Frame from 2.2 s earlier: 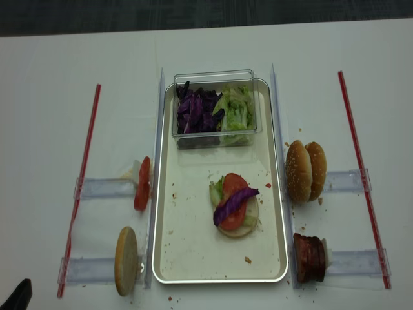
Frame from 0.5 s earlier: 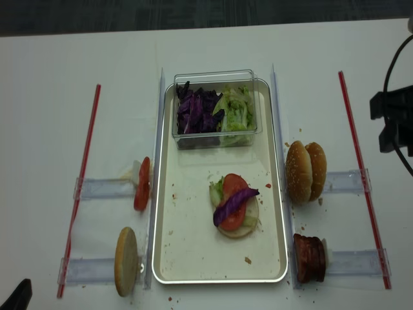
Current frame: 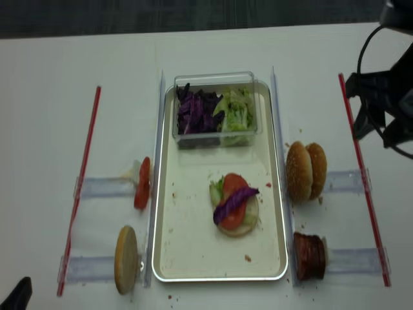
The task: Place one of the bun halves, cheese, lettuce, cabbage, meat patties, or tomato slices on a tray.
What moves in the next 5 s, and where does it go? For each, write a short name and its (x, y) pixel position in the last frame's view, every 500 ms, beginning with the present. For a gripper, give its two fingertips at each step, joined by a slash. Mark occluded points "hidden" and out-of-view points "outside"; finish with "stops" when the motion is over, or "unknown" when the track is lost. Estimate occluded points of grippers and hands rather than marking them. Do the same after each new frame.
sesame top bun half: (299, 172) (299, 172) (299, 172) (299, 172) (299, 173) (299, 174) (298, 174) (298, 173) (295, 163) (288, 149) (274, 145)
sesame top bun half: (315, 171) (315, 171) (315, 171) (315, 171) (316, 172) (317, 174) (316, 173) (316, 173) (312, 172) (299, 170) (294, 169)
right gripper: (356, 138)/(386, 147) (313, 149)/(341, 154) (296, 157)/(324, 159) (288, 165)/(317, 166) (285, 171)/(314, 173) (283, 175)/(311, 176) (291, 176)/(310, 176) (291, 175)/(309, 174) (287, 165)/(305, 164) (279, 150)/(298, 151) (267, 146)/(284, 148)

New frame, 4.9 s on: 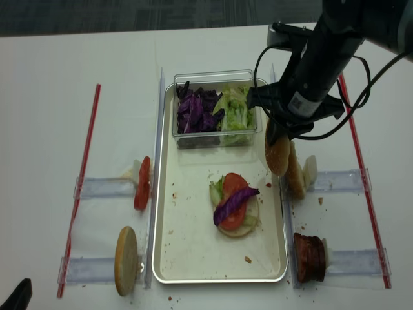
sesame top bun half: (277, 145) (259, 149) (241, 153) (232, 178) (238, 190) (235, 189) (232, 188) (233, 188) (234, 190) stops
right gripper: (269, 145)/(287, 147) (253, 148)/(270, 153) (237, 152)/(253, 159) (230, 174)/(243, 184) (234, 186)/(246, 196) (231, 185)/(243, 194) (228, 183)/(240, 193) (228, 184)/(241, 193) (228, 185)/(241, 194) (230, 187)/(242, 195) (233, 191)/(245, 198)

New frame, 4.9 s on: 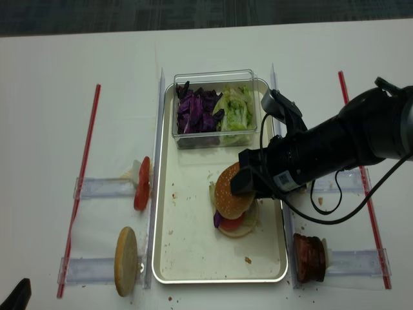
sesame top bun half: (236, 190) (239, 193) (240, 192) (239, 191) (240, 196) stops
right gripper: (232, 189)/(244, 196) (236, 194)/(248, 200) (238, 193)/(250, 199) (243, 190)/(255, 197) (246, 193)/(265, 197) (245, 183)/(266, 187) (249, 171)/(271, 173) (262, 132)/(287, 130) (276, 125)/(305, 119) (290, 119)/(324, 110) (305, 111)/(344, 100)

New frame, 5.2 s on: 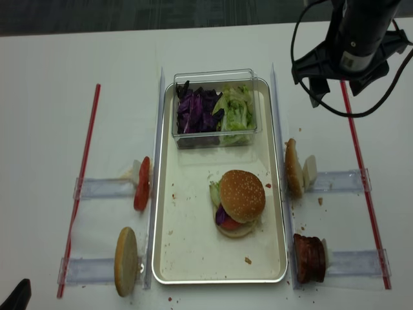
right gripper: (314, 107)/(354, 95) (352, 113)/(391, 116) (365, 129)/(399, 131) (378, 144)/(407, 146) (391, 169)/(412, 172) (401, 213)/(412, 216) outside outside outside outside outside

